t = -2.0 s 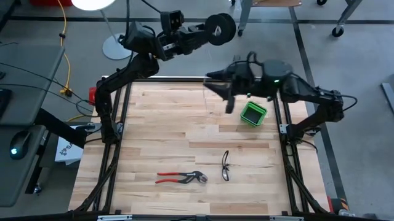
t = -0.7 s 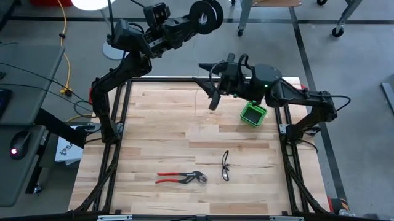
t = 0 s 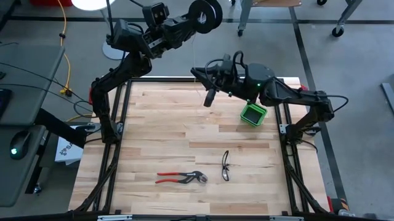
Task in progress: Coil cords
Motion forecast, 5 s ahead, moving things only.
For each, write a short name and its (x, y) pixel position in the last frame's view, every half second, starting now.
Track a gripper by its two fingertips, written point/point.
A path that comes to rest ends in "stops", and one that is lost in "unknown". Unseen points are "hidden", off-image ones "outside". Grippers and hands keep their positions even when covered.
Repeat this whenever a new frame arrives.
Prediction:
black spool: (206, 15) (193, 17) (183, 59) (206, 92) (229, 78) (222, 54) (210, 31) (197, 7) (190, 39) (189, 71) (209, 91)
thin white cord: (195, 66) (203, 75) (216, 83) (217, 88) (216, 94) (211, 87) (205, 77) (198, 66) (211, 73) (220, 79) (220, 81)
robot's left gripper: (196, 20)/(196, 20) (186, 20)/(186, 20) (170, 60)/(170, 60) (199, 94)/(199, 94) (223, 78)/(223, 78) (209, 28)/(209, 28) (199, 24)/(199, 24) (187, 11)/(187, 11) (175, 34)/(175, 34) (182, 70)/(182, 70) (201, 93)/(201, 93)
robot's right gripper: (192, 69)/(193, 68) (203, 79)/(203, 79) (217, 74)/(217, 74) (213, 72)/(213, 72) (212, 78)/(212, 78) (210, 77)/(210, 72) (195, 80)/(197, 72) (199, 83)/(199, 83) (219, 86)/(219, 86) (223, 74)/(223, 74) (223, 69)/(223, 69)

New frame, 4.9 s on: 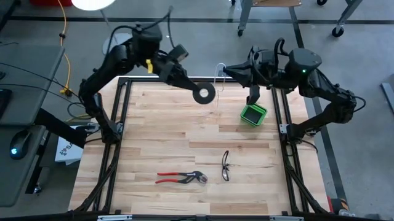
black spool: (204, 93) (228, 83) (221, 38) (217, 20) (215, 19) (214, 19) (214, 19) (214, 18) (209, 23) (200, 31) (191, 39)
thin white cord: (220, 80) (219, 87) (215, 68) (211, 61) (207, 60) (204, 60) (201, 60) (199, 61) (201, 64) (206, 69) (212, 74)
robot's left gripper: (198, 90)/(198, 90) (220, 81)/(220, 81) (219, 36)/(219, 36) (209, 27)/(209, 27) (207, 26)/(207, 26) (204, 23)/(204, 23) (205, 25)/(205, 25) (205, 24)/(205, 24) (205, 24)/(205, 24) (194, 13)/(194, 13) (185, 40)/(185, 40)
robot's right gripper: (224, 69)/(224, 69) (220, 71)/(220, 71) (220, 73)/(220, 73) (200, 75)/(202, 67) (199, 66)/(201, 61) (203, 66)/(205, 60) (194, 61)/(197, 56) (196, 64)/(198, 59) (197, 65)/(197, 64) (211, 77)/(211, 77) (218, 86)/(218, 86)

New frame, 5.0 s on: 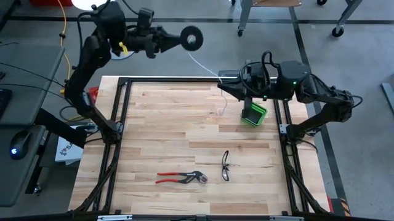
black spool: (191, 39) (189, 67) (211, 99) (230, 72) (219, 24) (218, 23) (215, 21) (213, 19) (213, 19) (212, 18) (205, 15)
thin white cord: (212, 74) (219, 77) (217, 83) (219, 87) (212, 54) (209, 53) (202, 52) (200, 54) (201, 57) (202, 59) (204, 62)
robot's left gripper: (185, 40)/(185, 40) (180, 66)/(180, 66) (203, 96)/(203, 96) (220, 71)/(220, 71) (211, 29)/(211, 29) (211, 28)/(211, 28) (204, 23)/(204, 23) (205, 30)/(205, 30) (208, 32)/(208, 32) (200, 19)/(200, 19) (198, 19)/(198, 19)
robot's right gripper: (218, 86)/(218, 86) (228, 77)/(228, 77) (216, 75)/(216, 75) (213, 76)/(213, 76) (207, 75)/(207, 70) (195, 77)/(197, 69) (197, 85)/(198, 76) (197, 73)/(201, 64) (193, 74)/(196, 67) (197, 75)/(197, 75) (204, 86)/(204, 86)

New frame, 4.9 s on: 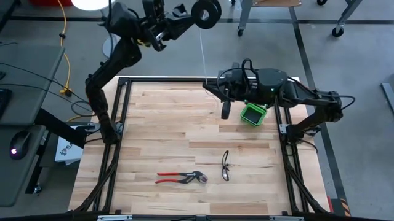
black spool: (206, 13) (202, 23) (195, 50) (188, 76) (207, 74) (226, 73) (238, 58) (234, 37) (225, 31) (213, 28) (202, 25)
thin white cord: (204, 61) (201, 66) (207, 74) (212, 81) (220, 79) (227, 78) (233, 68) (229, 55) (221, 53) (215, 55) (208, 56)
robot's left gripper: (198, 17)/(198, 17) (195, 27)/(195, 27) (180, 56)/(180, 56) (181, 74)/(181, 74) (196, 91)/(196, 91) (224, 87)/(224, 87) (228, 52)/(228, 52) (224, 39)/(224, 39) (216, 34)/(216, 34) (208, 29)/(208, 29) (195, 28)/(195, 28)
robot's right gripper: (203, 85)/(203, 85) (204, 94)/(204, 94) (215, 94)/(215, 94) (217, 84)/(217, 84) (218, 77)/(218, 77) (218, 73)/(218, 73) (221, 73)/(221, 73) (214, 72)/(214, 67) (205, 74)/(207, 66) (206, 73)/(206, 73) (212, 84)/(212, 84)

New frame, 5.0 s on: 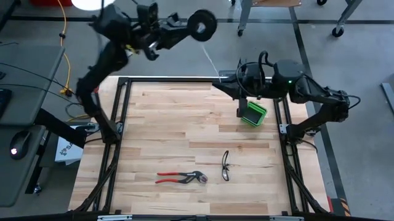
black spool: (202, 25) (199, 50) (197, 74) (196, 79) (197, 81) (206, 88) (225, 88) (227, 60) (230, 31) (221, 30) (221, 38)
thin white cord: (208, 56) (210, 65) (213, 74) (213, 76) (213, 76) (216, 77) (222, 81) (225, 62) (228, 44) (221, 36) (222, 40)
robot's left gripper: (195, 28)/(195, 28) (182, 62)/(182, 62) (190, 78)/(190, 78) (190, 77)/(190, 77) (190, 80)/(190, 80) (199, 86)/(199, 86) (216, 87)/(216, 87) (228, 63)/(228, 63) (221, 37)/(221, 37) (207, 32)/(207, 32) (215, 43)/(215, 43)
robot's right gripper: (212, 84)/(212, 84) (219, 81)/(219, 81) (219, 77)/(219, 77) (219, 77)/(219, 77) (219, 76)/(219, 76) (219, 72)/(219, 72) (216, 70)/(216, 70) (219, 69)/(219, 69) (217, 68)/(217, 67) (214, 68)/(214, 61) (215, 67)/(217, 57)

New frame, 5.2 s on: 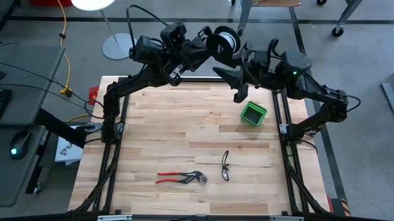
black spool: (223, 43) (223, 50) (225, 54) (226, 56) (224, 41) (212, 28) (190, 36) (175, 67) (174, 96) (177, 119) (173, 128)
thin white cord: (225, 44) (226, 49) (228, 52) (229, 54) (224, 47) (211, 44) (191, 40) (176, 69) (174, 97) (177, 119) (173, 128)
robot's left gripper: (214, 50)/(214, 50) (215, 56)/(215, 56) (216, 61)/(216, 61) (217, 61)/(217, 61) (215, 44)/(215, 44) (205, 34)/(205, 34) (181, 31)/(181, 31) (172, 56)/(172, 56) (169, 94)/(169, 94) (175, 121)/(175, 121) (169, 130)/(169, 130)
robot's right gripper: (214, 67)/(216, 58) (214, 67)/(214, 60) (213, 66)/(213, 60) (211, 66)/(211, 62) (210, 71)/(210, 71) (221, 75)/(221, 75) (224, 76)/(224, 76) (223, 76)/(223, 76) (227, 92)/(227, 92) (231, 111)/(231, 111) (229, 111)/(229, 111)

